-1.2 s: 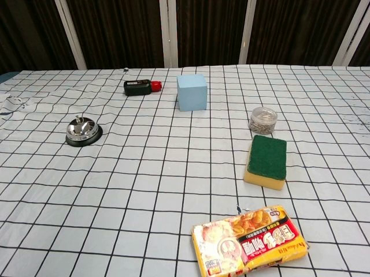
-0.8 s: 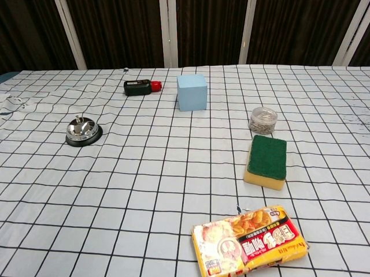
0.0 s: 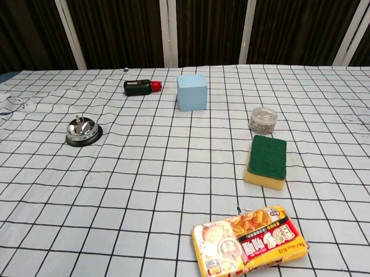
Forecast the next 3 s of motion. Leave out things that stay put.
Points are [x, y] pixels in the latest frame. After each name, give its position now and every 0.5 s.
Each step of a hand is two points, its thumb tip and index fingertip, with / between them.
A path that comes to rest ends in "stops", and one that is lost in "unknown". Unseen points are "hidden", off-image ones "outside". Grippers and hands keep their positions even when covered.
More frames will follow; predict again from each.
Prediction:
five-fingered robot hand: outside [21, 104]/[44, 74] [63, 122]/[87, 98] [79, 125]/[103, 102] [78, 112]/[102, 86] outside outside

